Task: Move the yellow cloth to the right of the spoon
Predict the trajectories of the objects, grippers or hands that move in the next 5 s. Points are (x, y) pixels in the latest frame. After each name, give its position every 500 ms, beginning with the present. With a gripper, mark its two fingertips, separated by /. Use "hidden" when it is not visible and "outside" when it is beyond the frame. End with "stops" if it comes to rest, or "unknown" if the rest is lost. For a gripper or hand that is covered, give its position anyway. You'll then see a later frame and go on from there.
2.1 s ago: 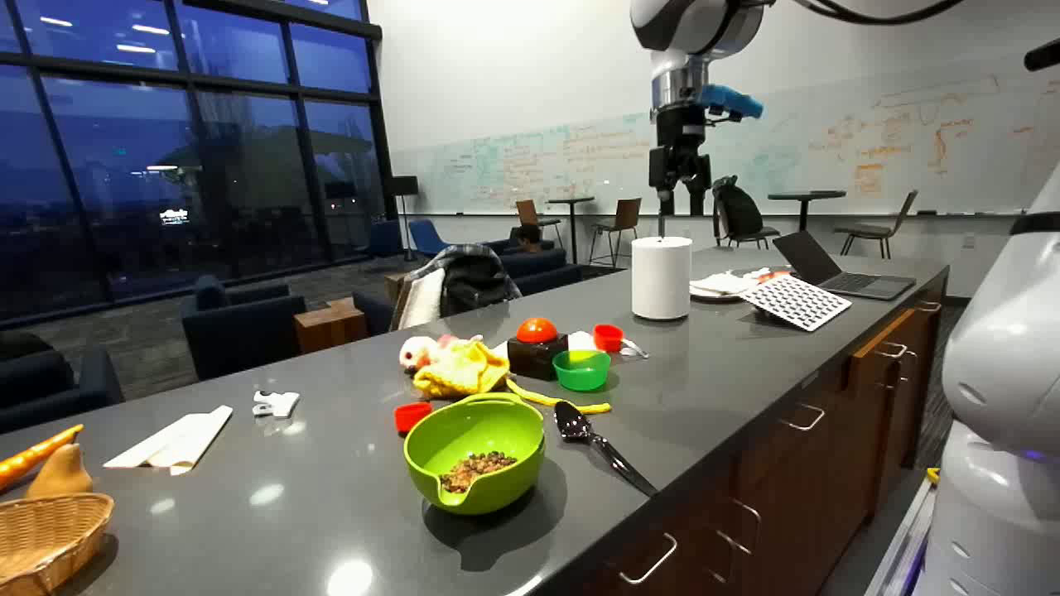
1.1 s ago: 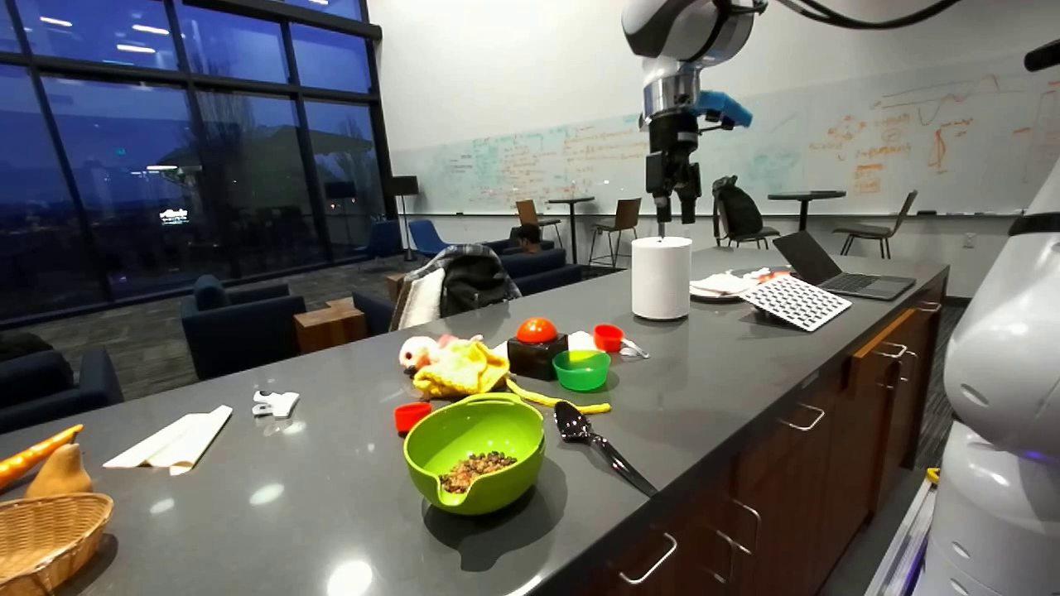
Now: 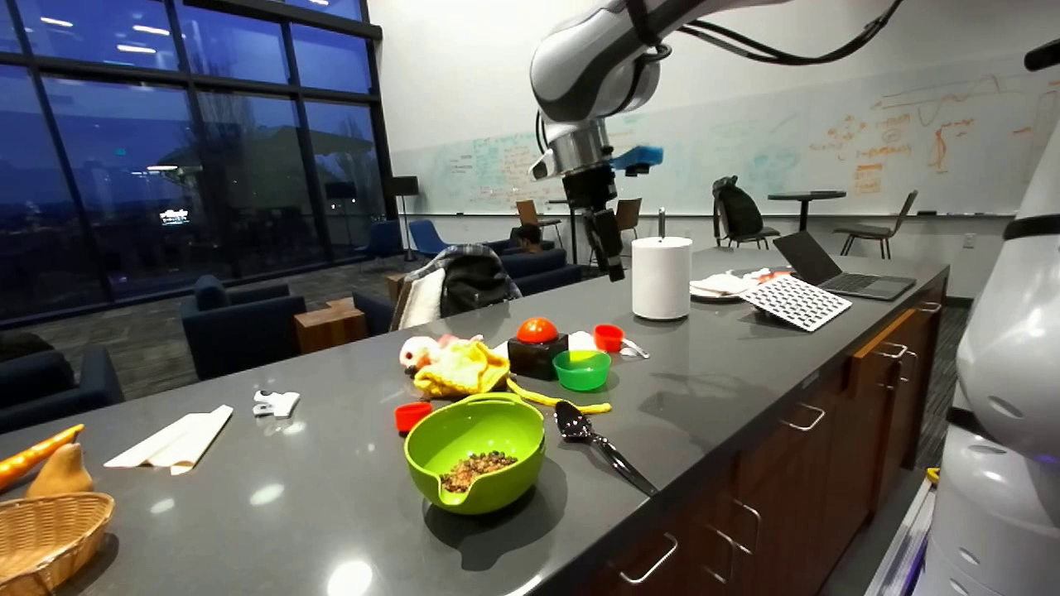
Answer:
gripper: (606, 272)/(617, 281) (579, 269)/(593, 276) (578, 270)/(593, 277) (575, 323)/(591, 327) (581, 356)/(595, 357) (581, 367)/(596, 369) (565, 375)/(576, 389) (574, 386)/(583, 403) (583, 387)/(592, 404) (592, 392)/(599, 409) (593, 396)/(601, 413)

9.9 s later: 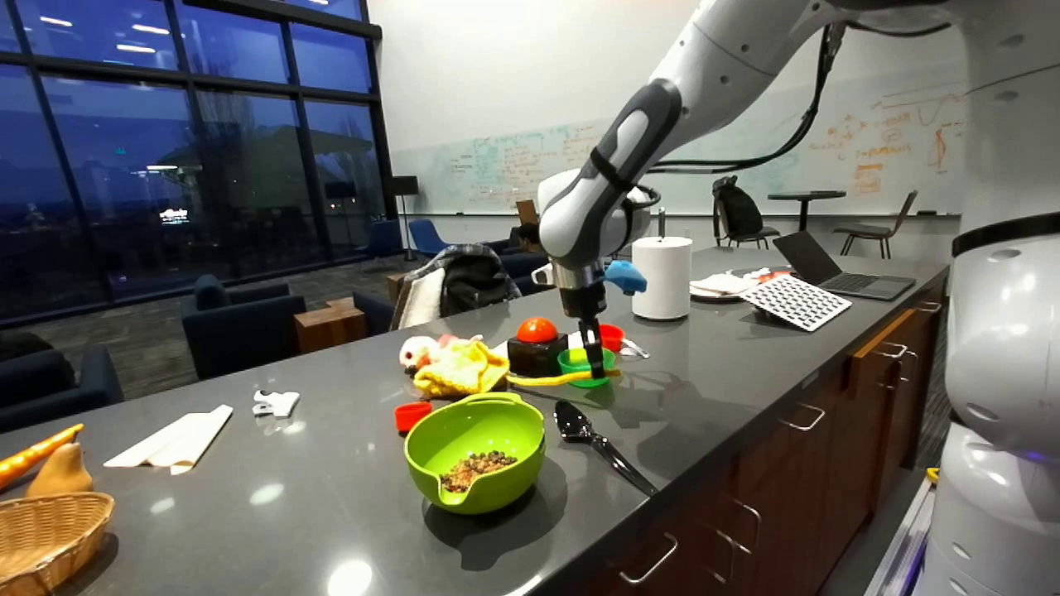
yellow knitted cloth: (465, 369) (476, 369) (540, 370) (574, 370) (566, 364) (560, 352) (564, 345) (582, 340) (621, 338) (624, 329) (677, 321)
gripper: (599, 377)/(599, 377) (594, 293)/(594, 293) (586, 208)/(586, 208) (576, 182)/(576, 182) (568, 168)/(568, 168) (563, 144)/(563, 144) (568, 115)/(568, 115) (592, 71)/(592, 71) (619, 35)/(618, 35) (635, 42)/(635, 42) (709, 29)/(709, 29)

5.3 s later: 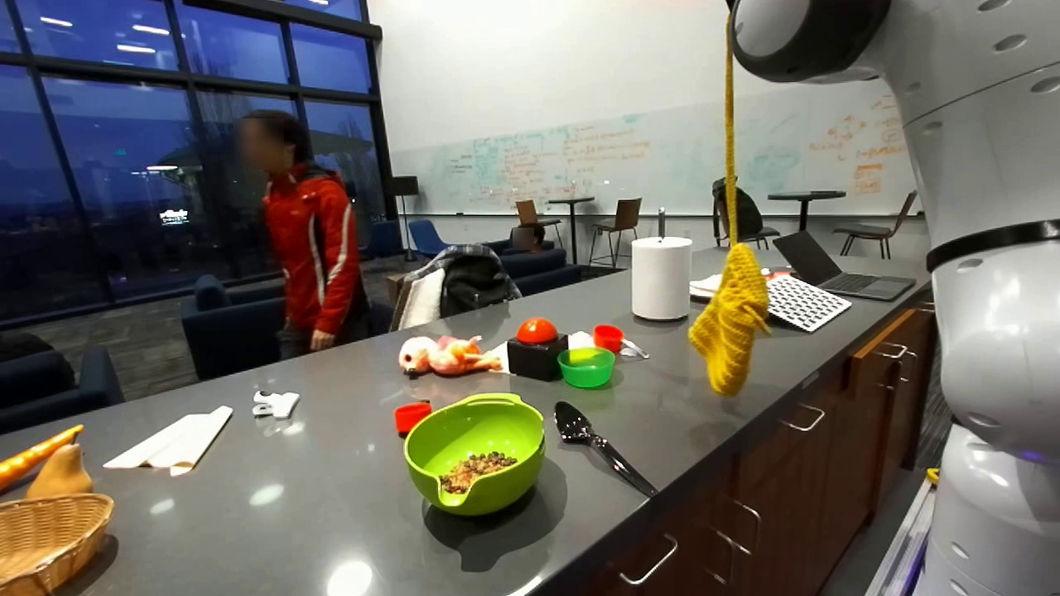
yellow knitted cloth: (732, 318) (699, 341) (666, 365) (642, 378) (635, 370) (628, 361) (634, 356) (641, 352) (644, 355) (643, 367) (633, 370)
gripper: (744, 12)/(743, 13) (732, 26)/(732, 26) (682, 87)/(681, 87) (648, 126)/(648, 126) (623, 114)/(622, 114) (614, 76)/(614, 76) (619, 51)/(619, 51) (643, 33)/(642, 32) (668, 51)/(668, 51) (655, 73)/(655, 73) (621, 72)/(621, 72)

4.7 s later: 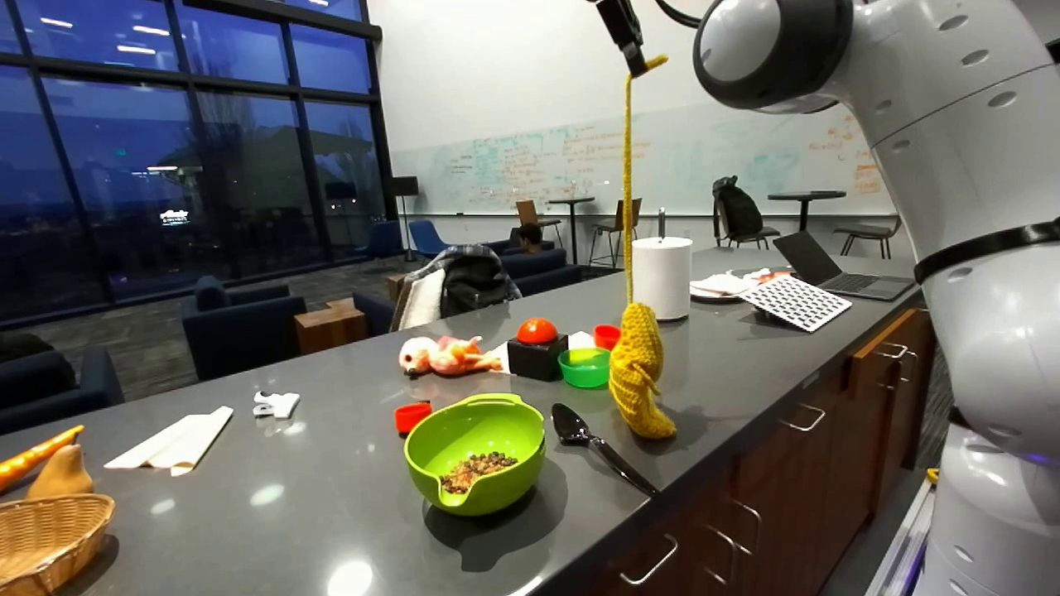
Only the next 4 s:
yellow knitted cloth: (638, 369) (628, 371) (605, 374) (653, 352) (689, 355) (725, 360) (747, 369) stops
gripper: (639, 74)/(638, 74) (610, 69)/(609, 69) (619, 57)/(618, 57) (695, 48)/(695, 48) (758, 95)/(758, 94) (767, 118)/(768, 117) (747, 134)/(748, 132) (745, 164)/(751, 153) (736, 180)/(750, 160)

